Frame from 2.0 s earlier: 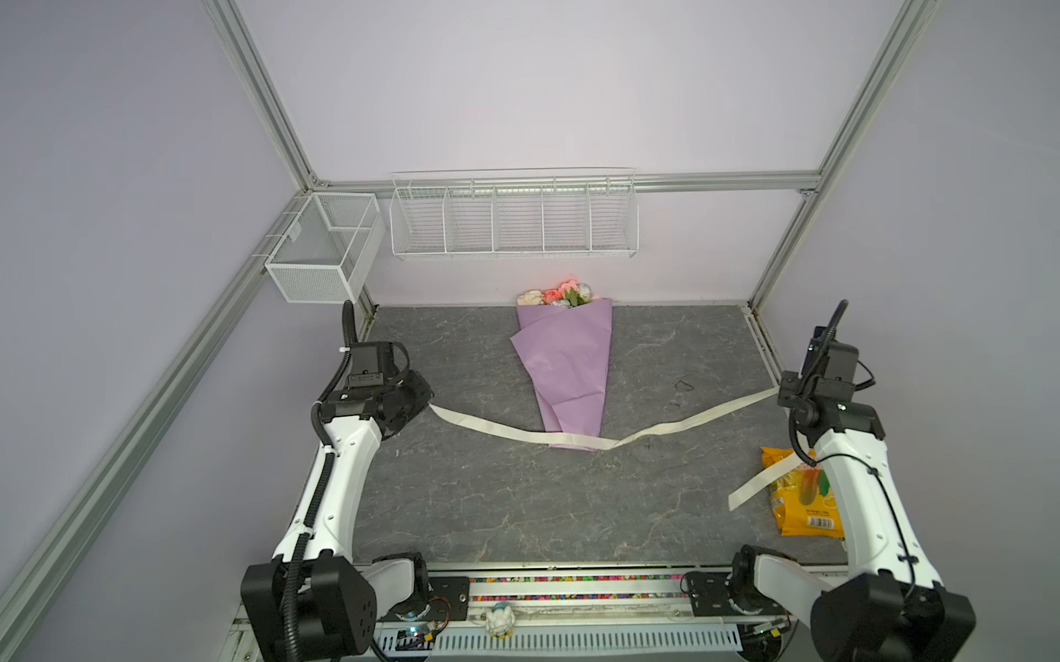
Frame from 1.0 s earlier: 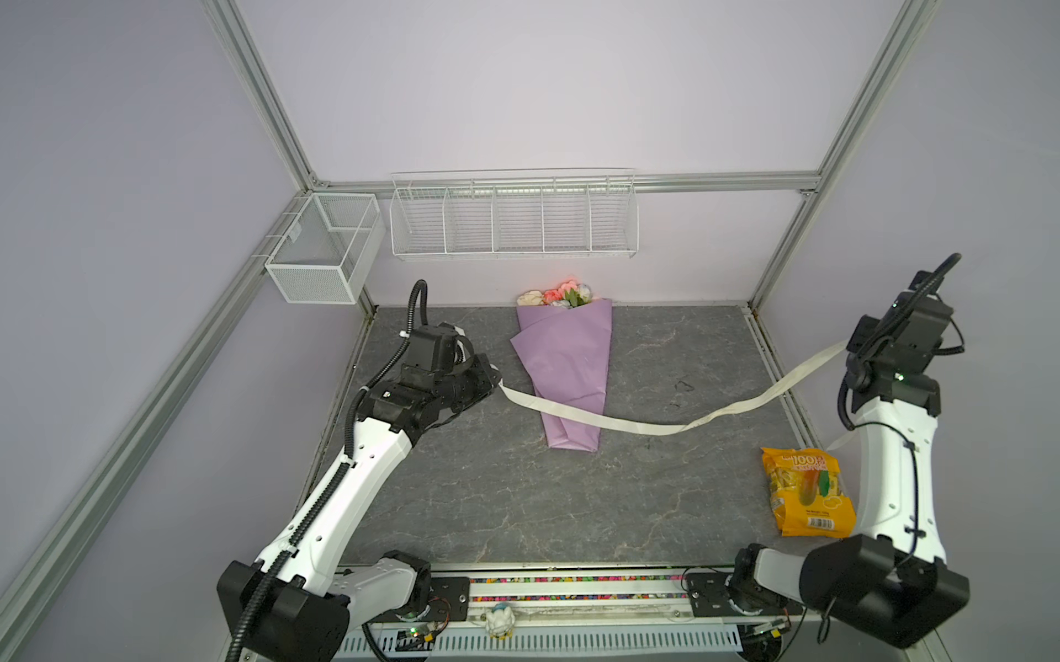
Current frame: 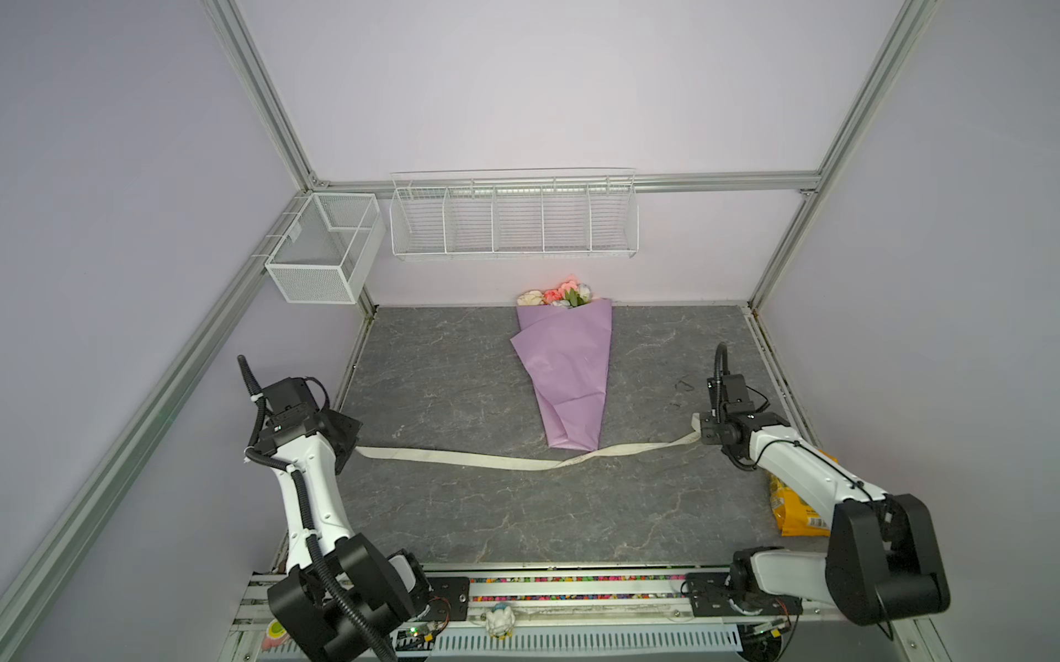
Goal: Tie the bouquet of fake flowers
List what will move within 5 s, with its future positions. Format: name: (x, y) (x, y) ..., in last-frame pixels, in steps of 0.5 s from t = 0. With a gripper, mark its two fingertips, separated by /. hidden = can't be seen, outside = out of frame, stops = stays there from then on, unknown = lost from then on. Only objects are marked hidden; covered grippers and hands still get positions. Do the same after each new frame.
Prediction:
left gripper: (356, 445)/(354, 450) (330, 444)/(326, 449) (386, 399)/(371, 417) (434, 414)/(422, 432) (461, 424)/(452, 440) (459, 425)/(451, 440) (476, 414)/(466, 431) (514, 385)/(500, 407) (527, 368)/(516, 386) (535, 354)/(527, 366) (542, 340)/(538, 347)
right gripper: (701, 422)/(701, 430) (717, 430)/(719, 437) (711, 399)/(706, 420) (691, 415)/(695, 430) (678, 425)/(688, 435) (687, 422)/(697, 432) (685, 408)/(698, 421) (647, 381)/(667, 397) (623, 365)/(640, 379) (604, 352)/(614, 361) (584, 339)/(588, 344)

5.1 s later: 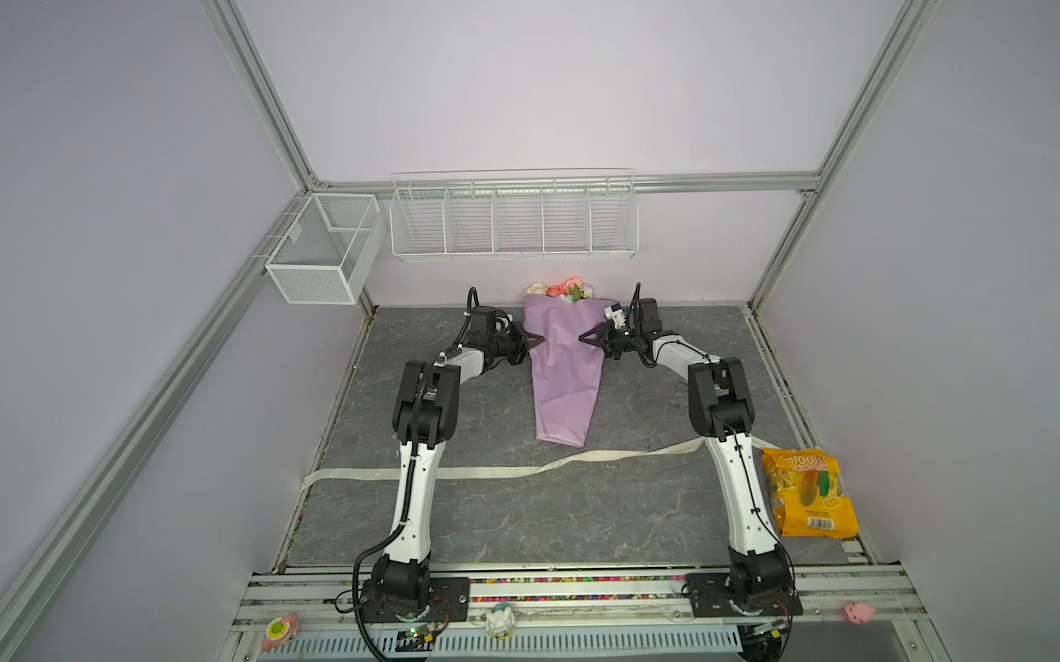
purple-wrapped flower bouquet: (565, 356) (576, 349) (588, 396) (583, 432) (578, 444) stops
left gripper: (543, 338)/(540, 343) (550, 334)/(547, 339) (561, 372)/(558, 377) (556, 410)/(553, 415) (550, 429)/(547, 434) (547, 420)/(532, 442) (474, 425)/(462, 442) (426, 438)/(406, 466) (426, 437)/(391, 488) (419, 444)/(397, 476) (411, 456)/(400, 468)
right gripper: (580, 336)/(583, 341) (591, 324)/(595, 329) (605, 366)/(608, 371) (598, 409)/(601, 414) (595, 424)/(598, 429) (614, 412)/(628, 429) (682, 420)/(681, 440) stops

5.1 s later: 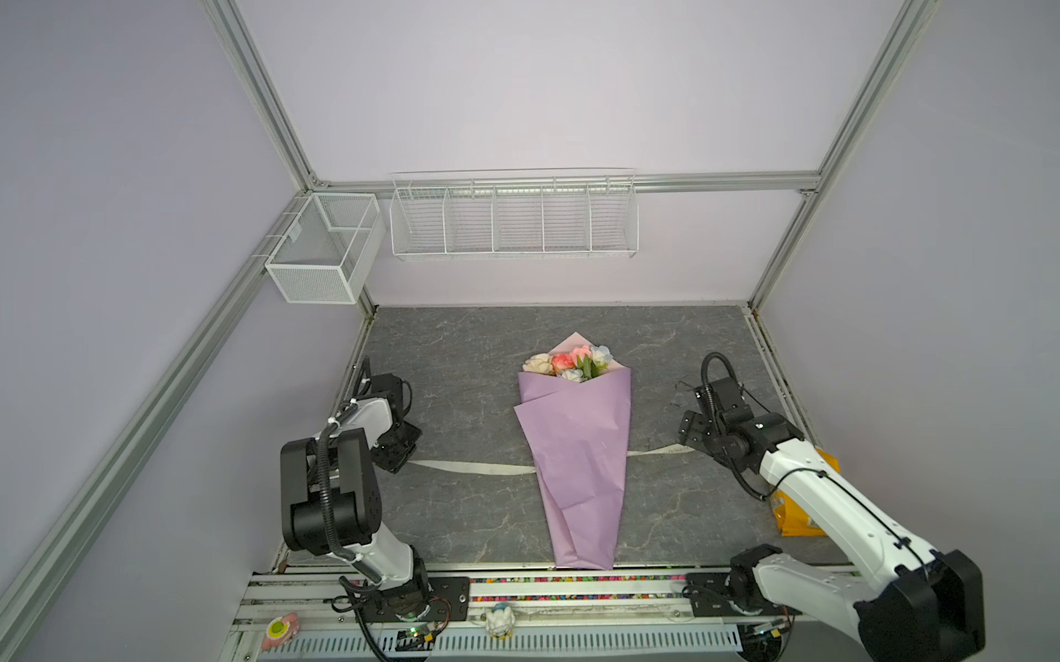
cream ribbon: (535, 468) (546, 463) (555, 458) (558, 458) (558, 458) (558, 456) (534, 447) stops
left gripper: (409, 458)/(401, 467) (406, 435)/(401, 443) (406, 417)/(402, 423) (413, 415)/(408, 422) (416, 417)/(411, 423) (425, 423)/(422, 428) (431, 423)/(428, 430) (450, 437)/(447, 444) (476, 431)/(473, 437) (504, 411)/(502, 416) (529, 408)/(527, 413)
right gripper: (686, 417)/(681, 442) (700, 421)/(711, 444) (709, 423)/(733, 445) (699, 423)/(725, 445) (703, 420)/(718, 435) (680, 384)/(683, 393) (567, 379)/(574, 389) (491, 407)/(498, 414) (495, 426)/(507, 439) (543, 435)/(566, 460) (542, 429)/(569, 456)

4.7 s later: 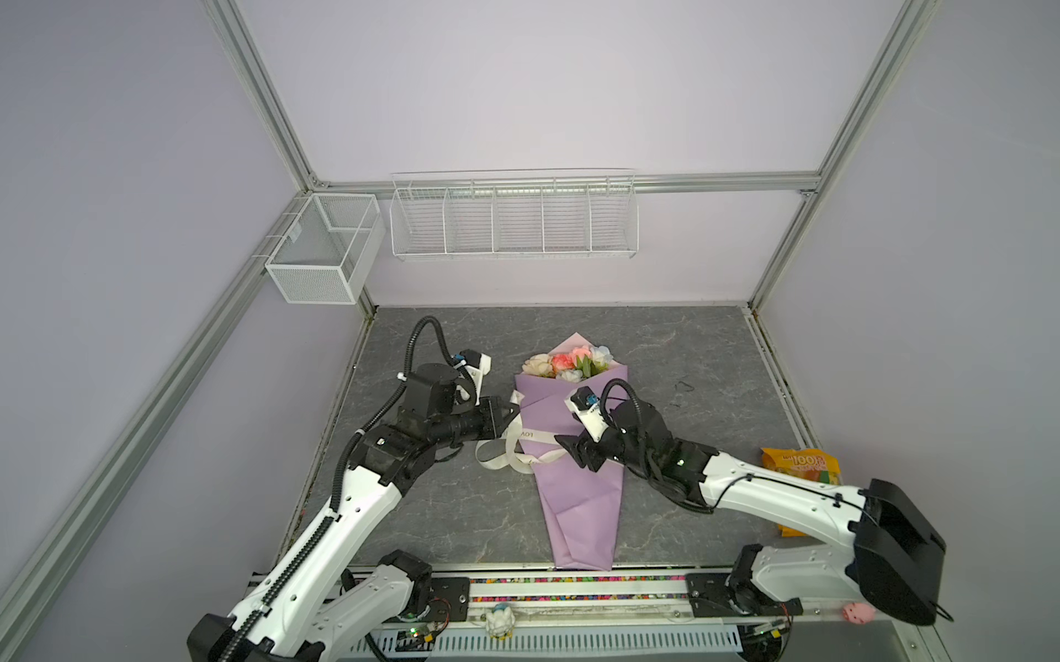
cream ribbon: (535, 447) (537, 445) (539, 445) (546, 442) (552, 440) (553, 437) (549, 445) (551, 444) (556, 444) stops
left gripper: (518, 407)/(517, 412) (534, 409)/(532, 414) (535, 414)/(533, 421) (508, 427)/(504, 441) (486, 438)/(479, 457) (484, 442)/(474, 460) (460, 451)/(457, 474) (462, 458)/(457, 478) (530, 430)/(525, 452) (570, 450)/(553, 471) (573, 457)/(550, 478)
right gripper: (555, 437)/(581, 465) (535, 423)/(561, 449) (527, 405)/(549, 427) (563, 399)/(576, 413) (594, 392)/(599, 400) (601, 380)/(604, 387) (601, 374)/(605, 381) (612, 362)/(615, 368) (609, 359)/(613, 366) (616, 372)/(620, 378) (622, 378)/(625, 385)

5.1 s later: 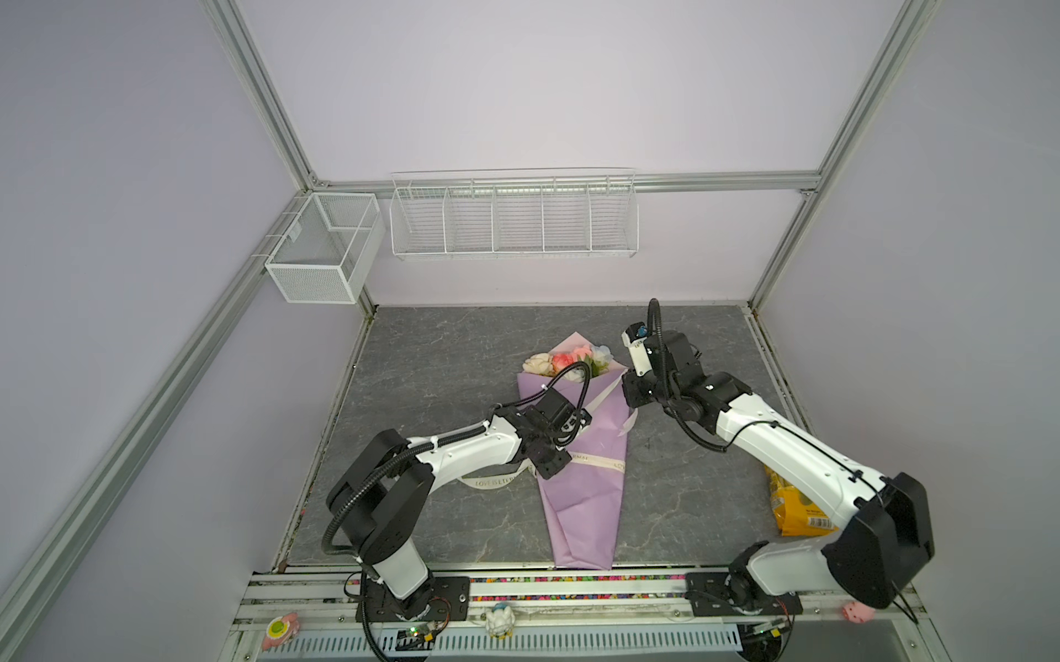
right gripper: (623, 379)/(626, 386) (621, 379)/(624, 386) (619, 381)/(622, 388) (613, 385)/(616, 393) (587, 392)/(592, 399) (568, 404)/(574, 412) (571, 439)/(578, 447) (582, 463)/(589, 472) (581, 456)/(594, 475) (580, 453)/(597, 480) (581, 459)/(601, 488)

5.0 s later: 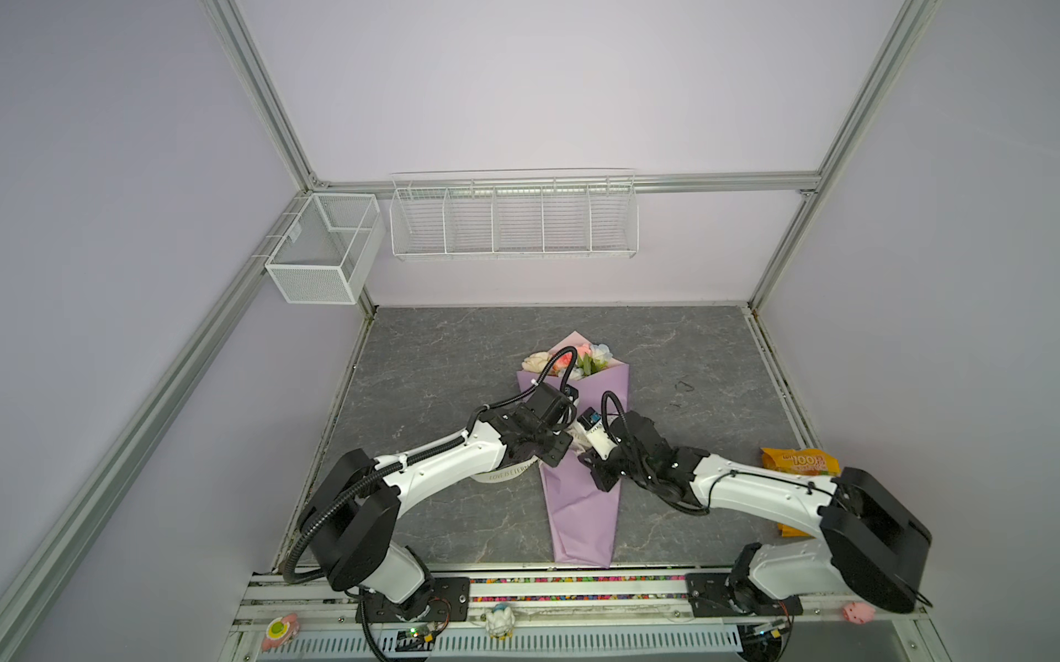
cream ribbon: (555, 455) (561, 460) (561, 460) (561, 460) (564, 459) (565, 458) (566, 458) (569, 458) (580, 457) (594, 455) (597, 452)
left gripper: (570, 444)/(553, 467) (571, 444)/(555, 468) (571, 443)/(555, 468) (569, 442)/(554, 467) (539, 452)/(533, 480) (528, 449)/(515, 479) (532, 464)/(508, 489) (535, 470)/(510, 492) (532, 464)/(510, 485) (530, 459)/(509, 482) (521, 455)/(502, 478)
right gripper: (580, 457)/(600, 487) (598, 495)/(623, 513) (593, 483)/(612, 500) (590, 469)/(602, 488) (590, 464)/(600, 484) (590, 462)/(601, 482) (590, 461)/(601, 482) (594, 459)/(604, 482) (613, 455)/(620, 482) (635, 441)/(647, 470) (644, 436)/(659, 464)

